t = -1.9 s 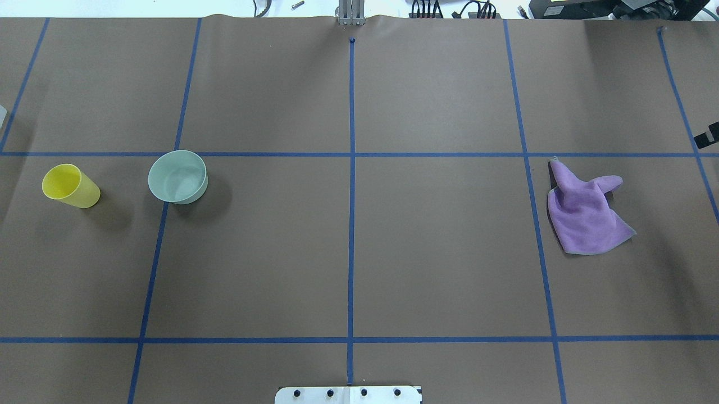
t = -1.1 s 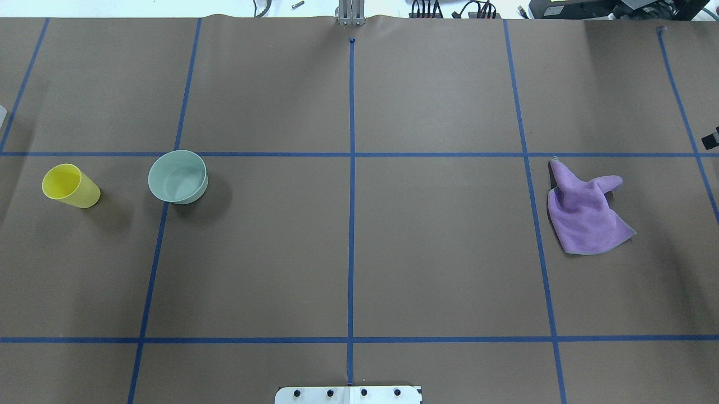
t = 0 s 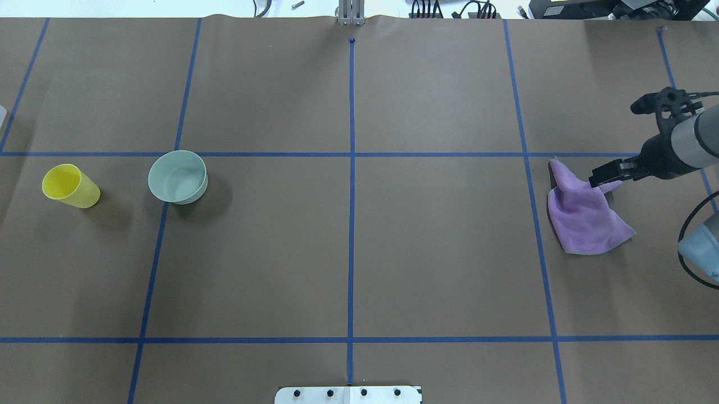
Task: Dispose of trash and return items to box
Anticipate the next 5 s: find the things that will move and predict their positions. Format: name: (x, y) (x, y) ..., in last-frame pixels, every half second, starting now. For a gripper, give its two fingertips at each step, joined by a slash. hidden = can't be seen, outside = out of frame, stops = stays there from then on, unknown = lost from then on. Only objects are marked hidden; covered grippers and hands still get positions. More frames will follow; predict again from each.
purple cloth: (586, 212) (586, 212) (589, 207) (634, 171) hidden hidden hidden hidden hidden hidden hidden
yellow cup: (71, 186) (71, 186) (71, 186) (71, 186) (71, 186) (71, 186) (71, 186) (71, 186) (71, 186) (70, 185) (63, 173)
robot's left gripper: outside outside outside outside outside outside outside/(40, 148) (16, 162)/(60, 167) (22, 175)/(63, 180) (43, 185)/(60, 186) (38, 172)/(40, 172)
robot's right gripper: (595, 182)/(634, 176) (578, 192)/(611, 186) (599, 182)/(601, 182) outside outside outside outside outside outside outside outside

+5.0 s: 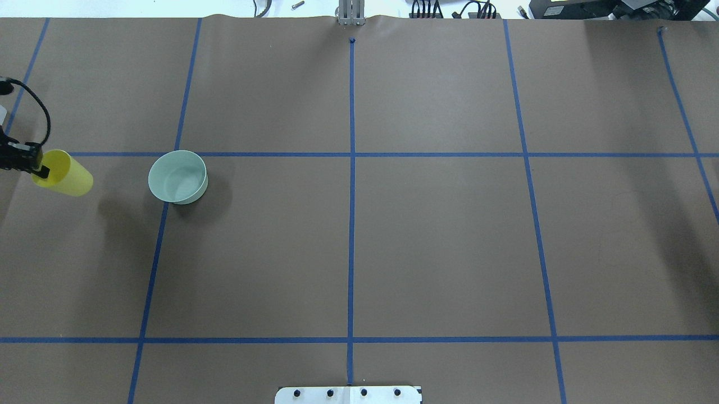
robot's left gripper: (41, 174)/(42, 174) outside outside outside outside outside outside outside (33, 121)/(68, 116) (123, 177)/(154, 174) (143, 188)/(165, 186)
robot's right gripper: outside outside (716, 141)/outside (716, 143)/outside (716, 144)/outside (716, 146)/outside (714, 146)/outside (703, 146)/outside (679, 140)/(717, 137) (658, 128)/(696, 126) (655, 130)/(693, 127)

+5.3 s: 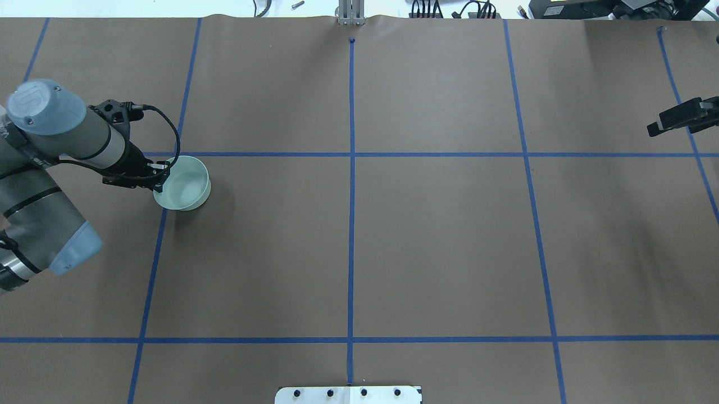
pale green bowl: (181, 183) (136, 142) (22, 94) hidden hidden hidden hidden hidden hidden hidden hidden
robot's left gripper: (155, 189)/(162, 188) (120, 146)/(122, 146) outside outside outside outside outside outside/(14, 127) outside/(7, 140) outside outside
robot's right gripper: (653, 132)/(692, 128) (654, 133)/(693, 129) (653, 133)/(692, 129) (650, 134)/(690, 129) (648, 134)/(688, 130) (653, 140)/(695, 136) (669, 144)/(711, 139) (685, 143)/outside (717, 128)/outside outside outside

